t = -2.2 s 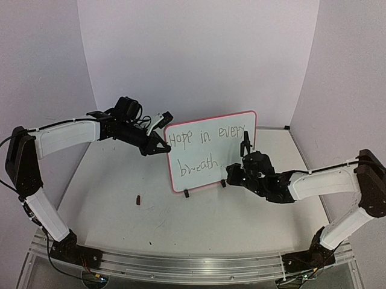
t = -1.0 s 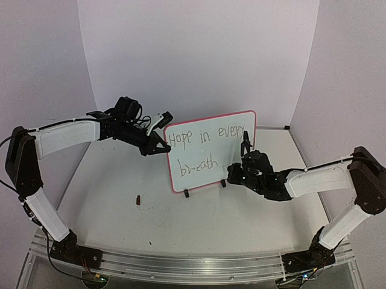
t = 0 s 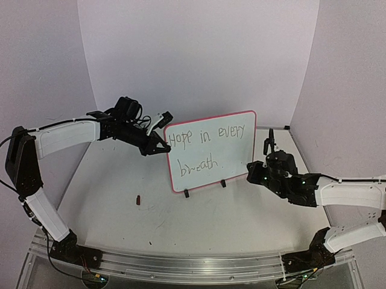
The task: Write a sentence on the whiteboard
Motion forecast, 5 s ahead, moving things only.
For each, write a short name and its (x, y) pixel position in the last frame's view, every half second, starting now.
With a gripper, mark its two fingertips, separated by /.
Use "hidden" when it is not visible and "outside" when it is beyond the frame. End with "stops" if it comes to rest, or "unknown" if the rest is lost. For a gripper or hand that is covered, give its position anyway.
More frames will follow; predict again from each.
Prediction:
pink-framed whiteboard: (211, 151) (206, 150) (203, 150) stops
white marker: (249, 167) hidden hidden hidden hidden (259, 175) (258, 176) (258, 176) (253, 178) (231, 189) (218, 208)
dark red marker cap: (138, 200) (138, 200) (138, 200) (138, 200) (138, 200) (138, 200) hidden hidden hidden (147, 205) (179, 227)
left gripper: (169, 151)/(171, 148) (163, 153)/(164, 150) (155, 154)/(157, 150) (147, 173)/(151, 170) (138, 193)/(146, 191) (135, 203)/(142, 202) (136, 203)/(141, 203) (136, 202)/(141, 202) (132, 204)/(136, 203) (142, 209)/(144, 206) (177, 232)/(178, 228)
right gripper: (247, 167)/(249, 164) (250, 166)/(252, 163) (254, 164)/(256, 161) (254, 168)/(257, 165) (255, 172)/(257, 169) (255, 174)/(257, 171) (254, 175)/(256, 172) (254, 175)/(256, 172) (249, 178)/(251, 175) (229, 191)/(229, 187) (218, 210)/(216, 207)

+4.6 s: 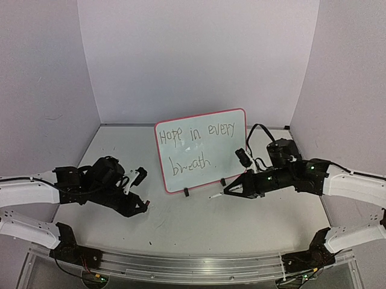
white marker: (226, 192) (217, 213) (216, 214) (216, 216) (216, 216) (217, 217) (217, 218) (216, 219) (216, 220) (215, 222) (213, 225)
dark red marker cap: (147, 205) (187, 232) (192, 234) (196, 235) (197, 235) (196, 235) (197, 236) (196, 237) (197, 238) stops
left gripper: (145, 210)/(147, 207) (185, 238)/(186, 234) (190, 239)/(191, 235) (195, 240)/(196, 236) (195, 241)/(196, 236) (195, 241)/(195, 237) (195, 242)/(195, 238) (195, 243)/(195, 239) stops
right gripper: (224, 194)/(224, 190) (216, 214)/(214, 211) (216, 216)/(214, 213) (215, 218)/(214, 215) (216, 219)/(214, 215) (217, 219)/(215, 216) (217, 220)/(214, 217) (216, 221)/(214, 217) (216, 222)/(213, 219) (215, 225)/(213, 221) (213, 228)/(210, 225)

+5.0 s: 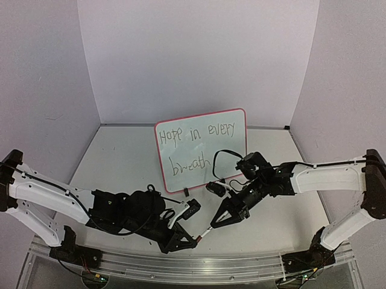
white marker: (213, 225) (209, 229) (206, 231) (205, 231) (206, 231) (206, 233) (205, 234) (203, 227) (209, 205) (210, 197) (209, 200)
dark red marker cap: (197, 241) (197, 241) (196, 241) (195, 242) (195, 243) (195, 246) (193, 247) (190, 239) (194, 213) (195, 204) (194, 207)
left gripper: (195, 246)/(196, 242) (196, 246)/(197, 242) (194, 247)/(195, 243) (194, 247)/(195, 243) (194, 248)/(195, 244) (192, 252)/(195, 246) (190, 248)/(194, 241) (190, 222)/(187, 214) (187, 214)/(183, 205) (192, 216)/(189, 207) (195, 216)/(194, 209)
right gripper: (213, 228)/(210, 225) (210, 232)/(207, 228) (206, 233)/(204, 229) (206, 233)/(203, 230) (206, 234)/(204, 231) (207, 237)/(204, 233) (205, 237)/(203, 234) (203, 230)/(200, 226) (208, 207)/(206, 204) (210, 199)/(208, 195) (209, 202)/(207, 198)

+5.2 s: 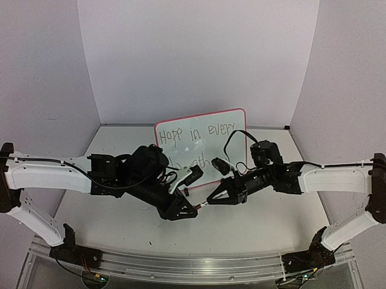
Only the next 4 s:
white marker: (209, 200) (207, 205) (202, 210) (193, 209) (162, 202) (137, 189) (136, 178) stops
dark red marker cap: (194, 209) (193, 214) (189, 220) (180, 220) hidden hidden hidden (134, 186) (134, 186)
left gripper: (196, 216)/(195, 210) (194, 219)/(194, 214) (189, 225)/(189, 220) (180, 225)/(180, 221) (153, 219)/(155, 216) (131, 204)/(134, 204) (120, 178)/(126, 178) (100, 156)/(108, 156) (92, 168)/(98, 166)
right gripper: (209, 204)/(207, 199) (207, 208)/(205, 204) (202, 214)/(200, 210) (209, 201)/(202, 195) (231, 183)/(226, 178) (256, 168)/(252, 164) (272, 164)/(268, 157) (286, 164)/(284, 154) (293, 178)/(295, 168)

